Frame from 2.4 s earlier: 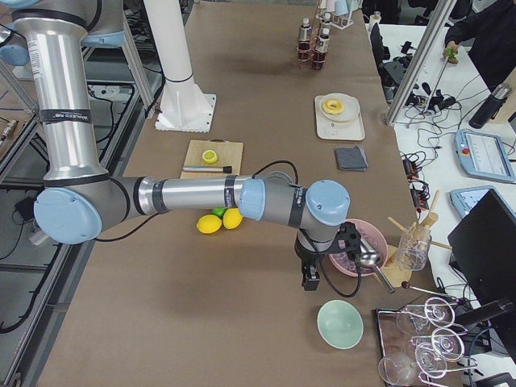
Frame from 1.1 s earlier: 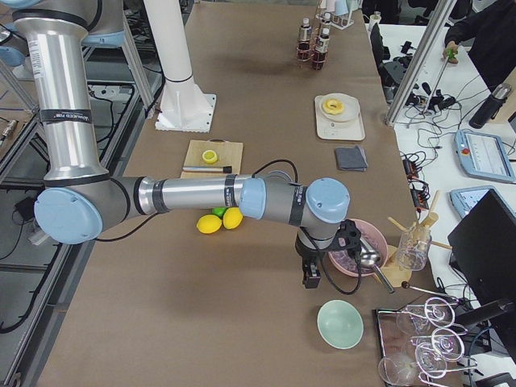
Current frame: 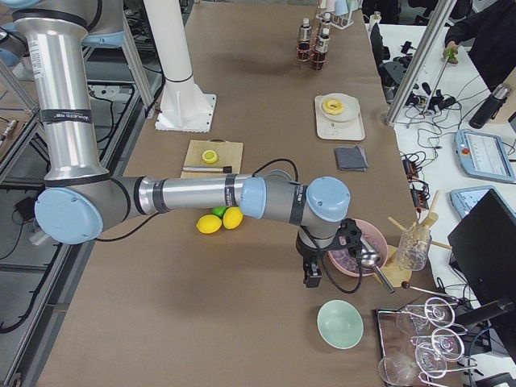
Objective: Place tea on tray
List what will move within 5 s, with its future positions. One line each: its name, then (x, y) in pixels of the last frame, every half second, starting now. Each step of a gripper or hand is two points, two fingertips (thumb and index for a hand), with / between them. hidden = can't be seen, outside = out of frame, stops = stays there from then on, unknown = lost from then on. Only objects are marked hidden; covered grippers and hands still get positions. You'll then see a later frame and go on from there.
robot's left gripper: outside outside outside outside outside outside/(291, 4) (295, 10)/(292, 17) (303, 20)/(301, 27) (304, 21)/(302, 29) stops

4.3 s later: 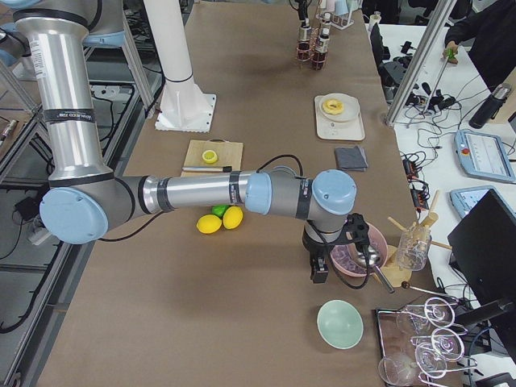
tea bottle with white cap: (304, 40) (304, 40) (303, 32) (302, 20) (300, 8) (294, 21) (286, 45) (279, 67) (272, 87) (270, 95) (269, 98)
robot's left gripper: (304, 22)/(302, 29) (303, 26)/(302, 29) (303, 22)/(303, 24) (307, 3)/(306, 6) outside outside (281, 25)/(281, 27) (276, 51)/(277, 55) (268, 70)/(269, 73) (265, 79)/(265, 83) (265, 81)/(265, 85)

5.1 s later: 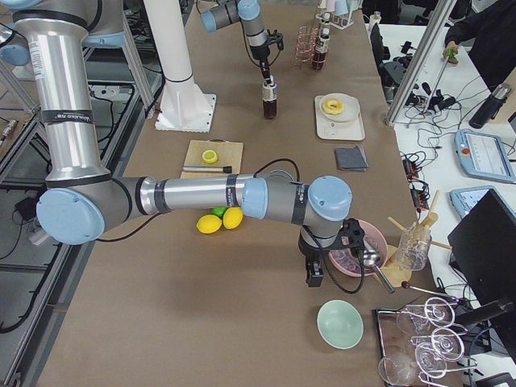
robot's left gripper: (265, 81)/(265, 85) (265, 79)/(265, 87) (271, 66)/(270, 76) (282, 55)/(281, 63) (293, 47)/(292, 55) (296, 26)/(293, 36) outside/(295, 1) outside outside outside outside
robot's right gripper: (306, 249)/(310, 280) (307, 249)/(311, 280) (309, 247)/(313, 278) (311, 245)/(315, 276) (313, 240)/(317, 270) (317, 234)/(322, 263) (322, 215)/(326, 243) (322, 143)/(325, 164) (304, 92)/(304, 110) (278, 69)/(276, 84) (267, 70)/(265, 83)

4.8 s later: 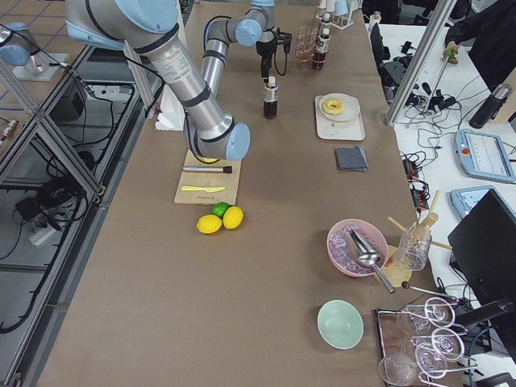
tea bottle with white cap: (271, 98) (271, 98) (271, 98) (271, 98) (271, 98) (283, 93) (299, 89) (317, 97) (336, 104) (351, 112) (344, 114)
hand on the right: outside outside (489, 64)/(486, 69) (475, 45)/(473, 50) (464, 31)/(464, 35) (477, 49)/(476, 54) (494, 73)/(492, 77) outside outside outside outside
robot's right gripper: (269, 69)/(267, 82) (268, 71)/(266, 84) (270, 72)/(268, 85) (272, 76)/(270, 86) (272, 80)/(271, 85) (280, 74)/(280, 78) (303, 67)/(303, 72) (341, 76)/(342, 80) (358, 90)/(359, 95) (355, 91)/(356, 95) (349, 92)/(350, 97)

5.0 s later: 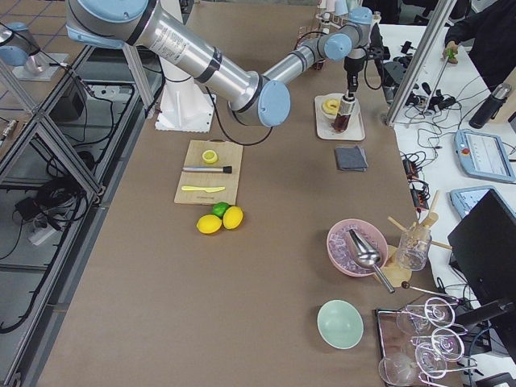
robot's right gripper: (349, 92)/(350, 97) (350, 95)/(351, 100) (350, 96)/(351, 101) (349, 96)/(350, 100) (350, 91)/(352, 100) (342, 68)/(343, 82) (316, 109)/(319, 123) (310, 182)/(320, 199) (309, 242)/(320, 268) (305, 260)/(316, 289) (304, 261)/(313, 291)

